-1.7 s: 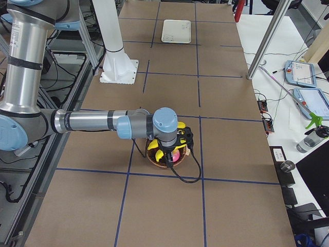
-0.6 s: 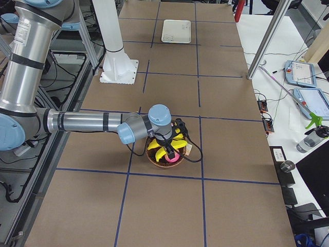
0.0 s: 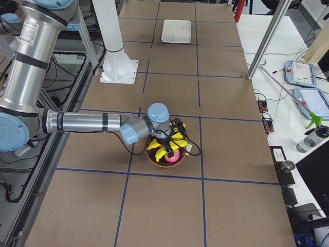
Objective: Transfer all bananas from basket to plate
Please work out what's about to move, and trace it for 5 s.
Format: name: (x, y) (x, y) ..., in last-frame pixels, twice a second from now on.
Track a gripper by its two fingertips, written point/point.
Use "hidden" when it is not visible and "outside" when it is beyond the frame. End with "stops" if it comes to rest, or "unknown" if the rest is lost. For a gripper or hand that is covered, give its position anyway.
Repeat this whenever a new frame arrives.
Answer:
yellow banana: (170, 148) (170, 148) (170, 148) (171, 147) (173, 145) (178, 130) (182, 115) (185, 100) (185, 84) (184, 70) (181, 59)
robot's left gripper: outside outside outside outside outside outside/(177, 1) outside outside/(187, 2) (188, 7)/(185, 10) (182, 22)/(180, 23) (179, 29)/(178, 29)
robot's right gripper: (163, 143)/(170, 156) (162, 146)/(169, 157) (162, 148)/(169, 158) (163, 150)/(168, 157) (165, 149)/(168, 154) (170, 144)/(173, 149) (177, 121)/(179, 126) (177, 103)/(179, 108) (176, 87)/(178, 92) (174, 71)/(175, 76) (171, 59)/(171, 64)

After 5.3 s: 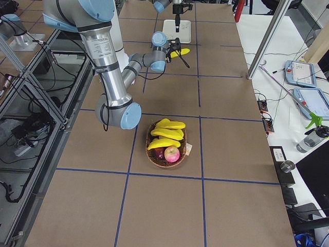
yellow banana: (179, 52) (176, 47) (176, 46) (175, 45) (175, 44) (175, 44) (176, 43) (178, 37) (180, 31) (181, 27) (179, 24)
robot's left gripper: (178, 34)/(177, 33) (178, 39)/(179, 38) (177, 45)/(178, 43) (176, 47)/(177, 47) (175, 48)/(176, 47) (175, 49)/(176, 48) (175, 49)/(176, 48) (178, 47)/(178, 47) (182, 39)/(184, 40) (182, 27)/(184, 28) (184, 20)/(185, 22)
robot's right gripper: (169, 54)/(170, 59) (166, 48)/(167, 53) (166, 46)/(166, 50) (165, 45)/(166, 50) (165, 45)/(166, 49) (165, 44)/(166, 50) (165, 40)/(166, 53) (165, 44)/(166, 56) (171, 54)/(172, 66) (177, 64)/(177, 76) (179, 80)/(180, 92)

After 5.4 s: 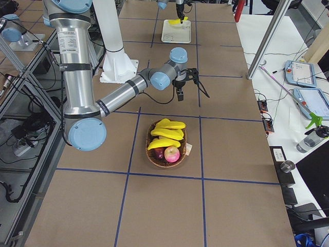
yellow banana: (170, 125) (170, 125) (170, 125) (170, 125) (170, 125) (170, 125) (170, 125) (170, 125) (170, 124) (170, 121) (171, 118)
robot's left gripper: (180, 23)/(181, 25) (179, 21)/(181, 22) (181, 15)/(183, 18) (183, 11)/(185, 13) stops
robot's right gripper: (178, 88)/(180, 100) (177, 88)/(179, 101) (176, 91)/(179, 104) (172, 107)/(173, 119) (167, 113)/(169, 124) (167, 116)/(169, 125) (167, 119)/(169, 127) (167, 121)/(169, 129) (167, 123)/(169, 129) (167, 124)/(169, 129) (168, 119)/(170, 124)

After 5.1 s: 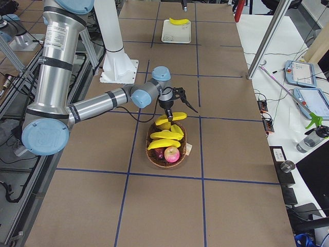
yellow banana: (171, 117) (174, 103) (175, 87) (176, 70) (176, 58) (176, 51) (175, 50) (175, 49) (174, 48) (175, 46) (177, 42)
robot's left gripper: (183, 11)/(185, 13) (184, 11)/(186, 12) (188, 17)/(189, 17) (188, 25)/(190, 23) (186, 36)/(189, 34) (181, 45)/(184, 42) (175, 52)/(178, 48) (175, 53)/(177, 50) (176, 52)/(177, 51) (177, 52)/(178, 51) (181, 49)/(182, 49)
robot's right gripper: (168, 116)/(170, 121) (172, 102)/(173, 107) (173, 84)/(174, 89) (173, 67)/(174, 73) (172, 55)/(172, 60) (171, 49)/(172, 54) (170, 48)/(171, 53) (169, 47)/(170, 52) (169, 46)/(169, 52) (168, 42)/(169, 54) (173, 47)/(173, 60)

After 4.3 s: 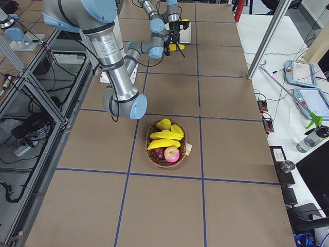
yellow banana: (175, 48) (177, 43) (178, 39) (175, 29) (175, 25) (177, 24) (178, 23) (179, 23) stops
robot's left gripper: (177, 52)/(178, 51) (179, 51)/(180, 50) (180, 43)/(182, 44) (178, 31)/(180, 33) (180, 20)/(181, 22) (183, 19)/(185, 21) (186, 21)/(187, 23) (184, 22)/(187, 25) (185, 17)/(190, 20) (182, 17)/(187, 20) (181, 20)/(185, 23)
robot's right gripper: (169, 43)/(169, 54) (170, 44)/(170, 56) (176, 56)/(176, 68) (180, 72)/(181, 85) (179, 80)/(182, 91) (176, 86)/(179, 98) (175, 87)/(179, 99) (175, 87)/(179, 99) (175, 90)/(179, 101) (170, 100)/(172, 111) (166, 112)/(168, 125)

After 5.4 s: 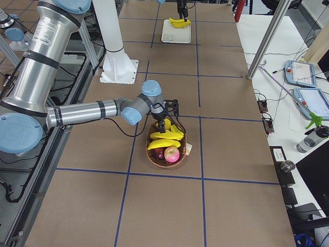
yellow banana: (167, 135) (167, 135) (167, 135) (167, 135) (166, 135) (166, 135) (166, 135) (166, 134) (167, 132) (167, 128) (168, 123)
robot's right gripper: (163, 119)/(164, 132) (160, 124)/(161, 136) (160, 125)/(160, 136) (159, 126)/(160, 138) (159, 127)/(160, 139) (159, 128)/(160, 138) (158, 130)/(159, 139) (157, 131)/(157, 139) (156, 134)/(156, 140) (156, 134)/(156, 138) (157, 123)/(158, 128)

